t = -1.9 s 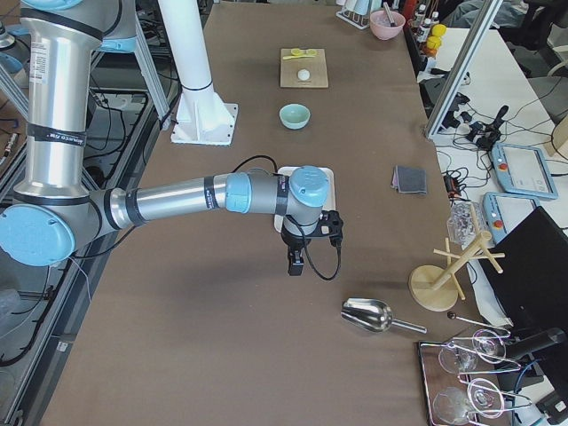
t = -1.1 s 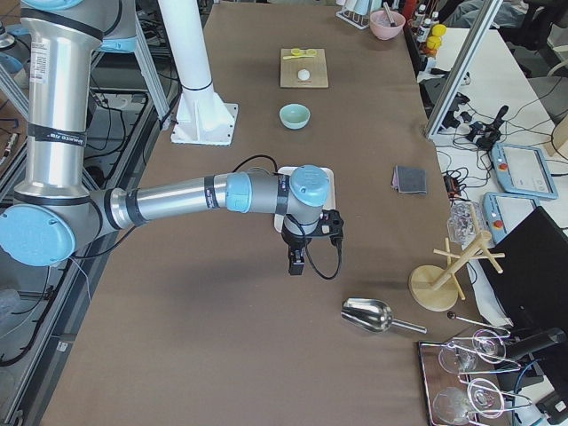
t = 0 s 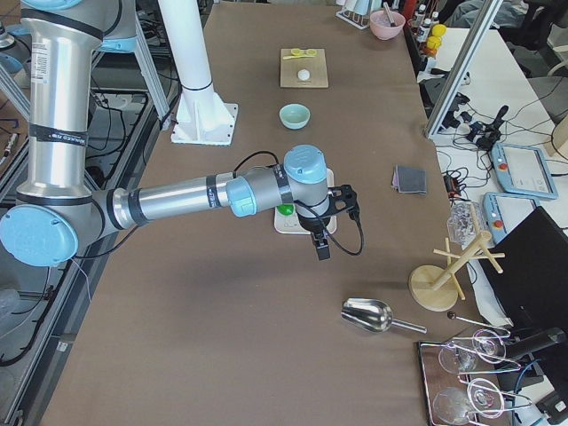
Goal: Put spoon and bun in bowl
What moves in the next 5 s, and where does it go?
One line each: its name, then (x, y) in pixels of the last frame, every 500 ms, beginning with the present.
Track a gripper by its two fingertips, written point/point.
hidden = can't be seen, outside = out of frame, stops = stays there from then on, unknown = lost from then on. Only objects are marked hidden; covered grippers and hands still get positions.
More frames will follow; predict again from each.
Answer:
white bun: (304, 75) (304, 75) (304, 75) (304, 75) (304, 75) (304, 75) (304, 80) (305, 87) (305, 93) (299, 107) (295, 117)
left gripper: (325, 259)/(322, 254) (320, 242)/(319, 236) (316, 229)/(316, 223) (313, 223)/(312, 218) (310, 218)/(309, 212) (311, 217)/(310, 211) (311, 217)/(310, 211) (311, 217)/(310, 211) (311, 217)/(310, 211) (312, 215)/(311, 209) (311, 209)/(311, 204)
right gripper: outside outside (326, 45)/(336, 39) (311, 60)/(323, 53) (297, 76)/(309, 68) (297, 79)/(309, 71) (298, 84)/(309, 77) (300, 90)/(309, 84) (301, 96)/(309, 90) (290, 101)/(301, 95) (289, 98)/(301, 93)

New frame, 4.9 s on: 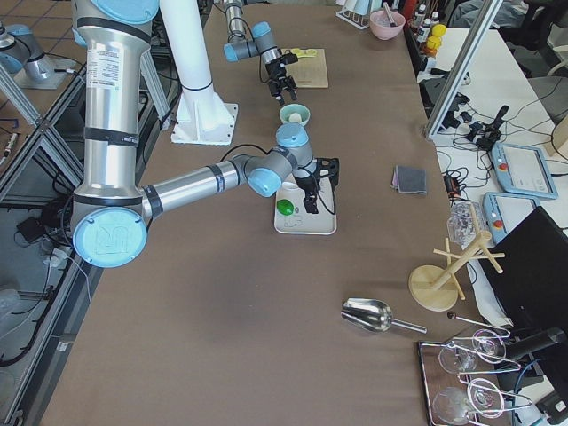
white spoon: (296, 186) (296, 186) (296, 186) (296, 186) (297, 186) (298, 184) (303, 164) (307, 139) (302, 128) (298, 118) (296, 116)
left gripper: (312, 213)/(311, 208) (309, 199)/(308, 194) (306, 194)/(305, 187) (304, 194)/(304, 186) (305, 194)/(304, 186) (306, 187)/(306, 182) (310, 168)/(310, 163) (313, 144)/(313, 139) (307, 132)/(307, 128) (302, 121)/(302, 117) (300, 118)/(300, 114)
right gripper: (282, 105)/(295, 99) (305, 81)/(316, 76) (318, 57)/(329, 52) (323, 41)/(335, 35) stops

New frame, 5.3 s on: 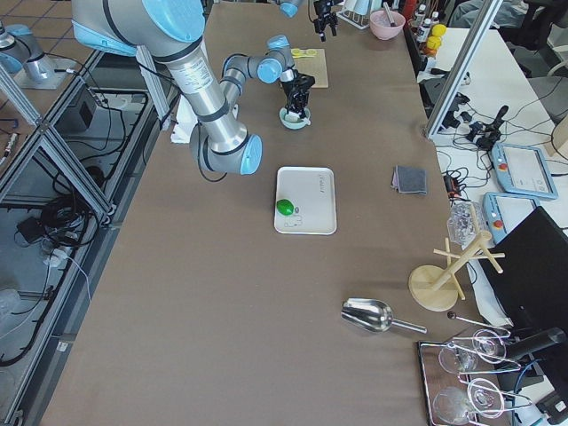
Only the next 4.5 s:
left gripper: (301, 120)/(300, 115) (298, 116)/(297, 107) (320, 143)/(320, 135) (339, 182)/(339, 175) (336, 227)/(337, 219) (328, 271)/(329, 263) (314, 296)/(316, 287) (302, 313)/(305, 304) stops
right gripper: (323, 41)/(335, 35) (323, 41)/(335, 35) (326, 29)/(336, 23) (320, 14)/(329, 7) outside outside outside outside outside outside

